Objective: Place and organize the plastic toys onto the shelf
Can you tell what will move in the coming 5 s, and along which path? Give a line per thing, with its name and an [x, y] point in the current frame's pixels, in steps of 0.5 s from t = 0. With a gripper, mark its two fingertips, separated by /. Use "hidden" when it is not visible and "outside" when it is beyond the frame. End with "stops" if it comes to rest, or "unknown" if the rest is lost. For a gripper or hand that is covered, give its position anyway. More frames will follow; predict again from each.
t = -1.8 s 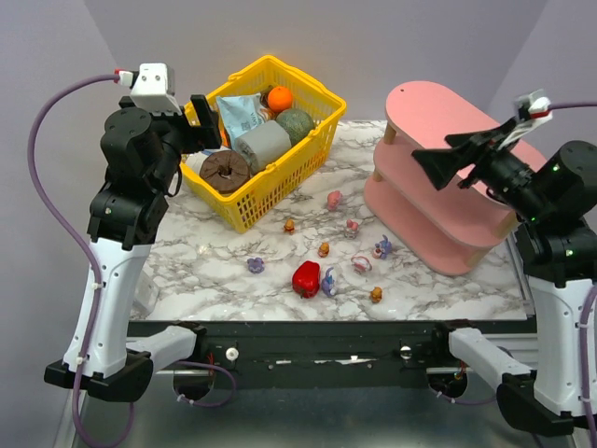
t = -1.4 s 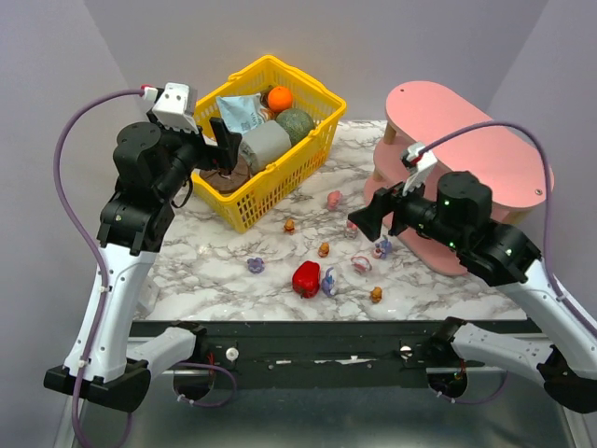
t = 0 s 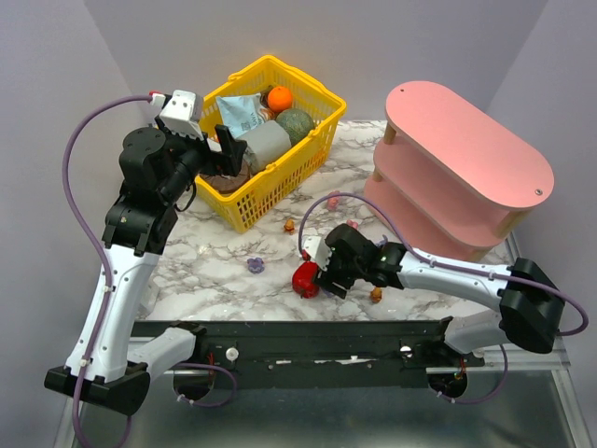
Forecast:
blue bunny figurine: hidden [328, 279] [327, 273] [326, 276] hidden [334, 274] [327, 263] [330, 208] [337, 178] [340, 186] [338, 191]
robot's left gripper: [208, 133]/[244, 141] [208, 134]/[245, 143] [209, 135]/[246, 143] [212, 140]/[247, 147] [210, 139]/[246, 147] [210, 140]/[246, 148] [220, 145]/[254, 155] [282, 177]/[304, 194] [318, 190]/[338, 206] [321, 181]/[341, 197] [337, 192]/[341, 196]
robot's right gripper: [326, 289]/[333, 266] [326, 279]/[331, 268] [329, 266]/[333, 263] [321, 278]/[332, 264] [319, 282]/[323, 270] [319, 272]/[319, 272] [318, 251]/[318, 251] [350, 181]/[350, 181] [358, 167]/[358, 167] [360, 177]/[360, 177] [352, 183]/[354, 182]

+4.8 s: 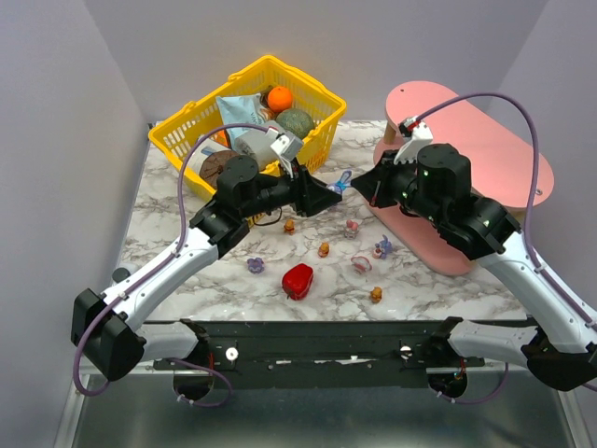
blue bunny figurine: [337, 189] [339, 193] [339, 194] [339, 194] [339, 193] [351, 198] [365, 206] hidden hidden hidden hidden
robot's left gripper: [335, 189]/[341, 195] [337, 194]/[342, 199] [337, 194]/[342, 199] [337, 195]/[342, 200] [335, 192]/[343, 202] [292, 177]/[319, 192] [285, 191]/[312, 204] stops
robot's right gripper: [354, 181]/[354, 181] [349, 187]/[363, 181] [347, 191]/[353, 188] [349, 191]/[356, 187] [354, 187]/[354, 187] [365, 198]/[365, 198] [377, 196]/[377, 196] [382, 189]/[382, 189] [387, 192]/[387, 192] stops

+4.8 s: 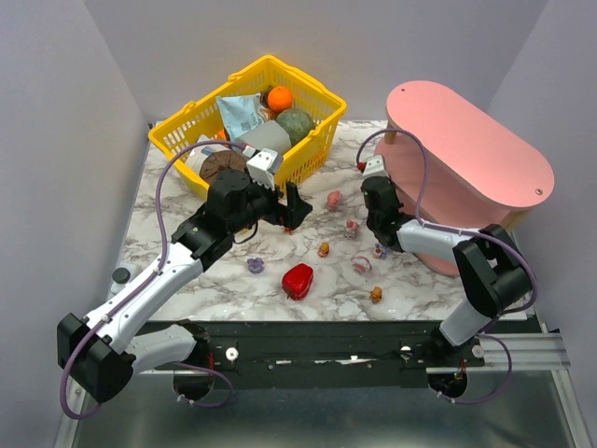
purple bunny figurine with cake: [382, 247] [382, 247] [382, 247] [382, 247] [382, 247] [382, 247] [382, 248] [380, 249] [383, 230] hidden hidden
robot's right gripper: [390, 189]/[390, 189] [388, 189]/[390, 189] [383, 191]/[392, 189] [381, 197]/[393, 194] [381, 207]/[393, 206] [378, 228]/[390, 224] [380, 234]/[389, 231] [383, 236]/[384, 236] [388, 219]/[388, 219] [392, 206]/[392, 206] [394, 213]/[394, 213]

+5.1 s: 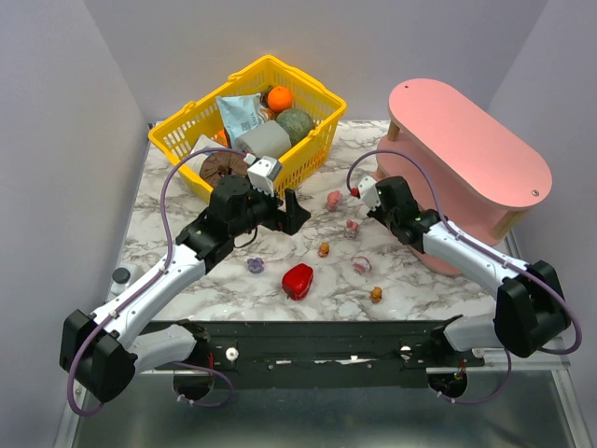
robot's left gripper: [284, 202]/[309, 213] [283, 201]/[309, 213] [282, 202]/[308, 213] [282, 202]/[308, 213] [282, 202]/[307, 213] [282, 202]/[307, 213] [282, 203]/[307, 213] [282, 203]/[307, 214] [242, 180]/[274, 189] [204, 167]/[242, 173] [206, 170]/[243, 176]
robot's right gripper: [396, 211]/[396, 211] [402, 208]/[402, 208] [401, 209]/[404, 206] [401, 209]/[405, 205] [406, 205]/[408, 204] [403, 205]/[410, 200] [393, 208]/[403, 201] [373, 204]/[387, 196] [303, 229]/[315, 218] [257, 265]/[262, 250] [251, 266]/[254, 254]

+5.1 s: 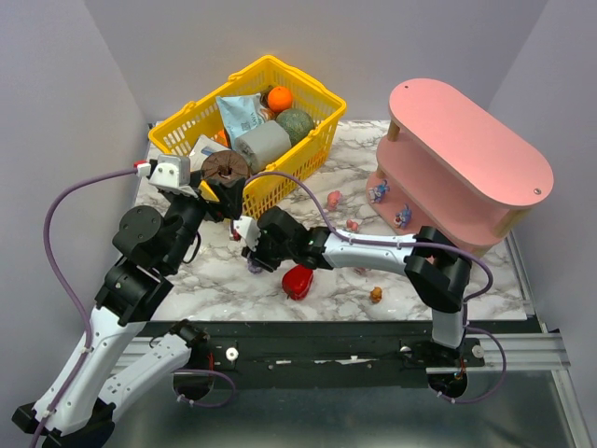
small purple figurine: [256, 265] [257, 270] [316, 227] hidden hidden hidden hidden hidden hidden hidden [441, 249]
robot's left gripper: [206, 170]/[243, 176] [207, 172]/[245, 179] [211, 173]/[248, 180] [224, 178]/[259, 185] [233, 178]/[267, 186] [236, 179]/[270, 187] [237, 180]/[270, 188] [238, 180]/[271, 188] [238, 180]/[272, 188] [240, 181]/[273, 189] [246, 183]/[278, 190]
robot's right gripper: [252, 264]/[255, 256] [259, 255]/[259, 255] [326, 205]/[326, 205] [393, 223]/[393, 223] [428, 241]/[428, 241] [443, 239]/[443, 239] [443, 243]/[443, 243] [443, 245]/[447, 243] [435, 248]/[450, 241] [421, 239]/[441, 230] [387, 220]/[407, 210]

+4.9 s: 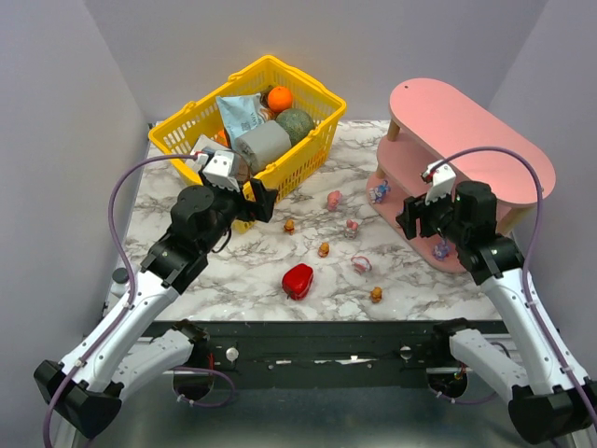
small pink figurine: [352, 229] [352, 229] [352, 229] [352, 229] [353, 226] [357, 214] [368, 197] [408, 199] hidden hidden hidden
robot's right gripper: [398, 217]/[420, 207] [358, 227]/[376, 214] [349, 230]/[364, 221] [346, 224]/[356, 217] [346, 222]/[352, 217] [348, 220]/[348, 220] [367, 186]/[367, 186] [415, 186]/[415, 186] [425, 180]/[425, 180] [427, 174]/[427, 174] [425, 174]/[427, 173]

